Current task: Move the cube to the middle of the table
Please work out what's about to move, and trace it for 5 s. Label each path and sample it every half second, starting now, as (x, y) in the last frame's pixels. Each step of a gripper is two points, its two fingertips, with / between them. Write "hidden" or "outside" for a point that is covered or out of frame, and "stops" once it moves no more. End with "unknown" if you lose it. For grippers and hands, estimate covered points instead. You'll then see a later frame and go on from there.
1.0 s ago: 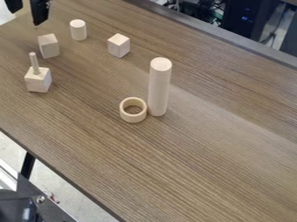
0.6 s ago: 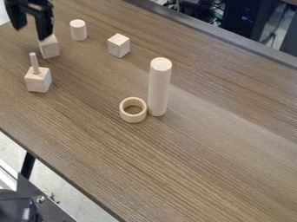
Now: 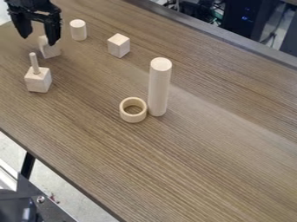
wooden cube: (49, 46) (49, 46) (49, 46) (49, 46) (49, 46) (49, 42) (50, 20) (59, 2) (100, 1) (126, 15) (134, 37)
black robot gripper: (25, 38)/(52, 45) (28, 36)/(59, 36) (26, 33)/(58, 31) (22, 41)/(54, 39) (28, 44)/(60, 42) (35, 47)/(65, 46) (39, 27)/(64, 26) (50, 9)/(71, 10) (93, 4)/(108, 9) (117, 16)/(133, 24) (124, 40)/(142, 48)

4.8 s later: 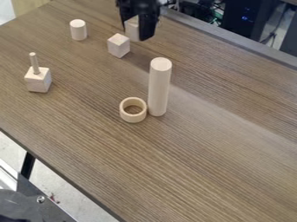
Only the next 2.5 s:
wooden cube: (135, 29) (133, 49) (132, 53) (133, 51) (135, 55) (135, 56)
black robot gripper: (125, 32)/(143, 40) (122, 53)/(141, 60) (121, 58)/(141, 64) (122, 55)/(141, 62) (120, 53)/(142, 62) (119, 54)/(143, 64)

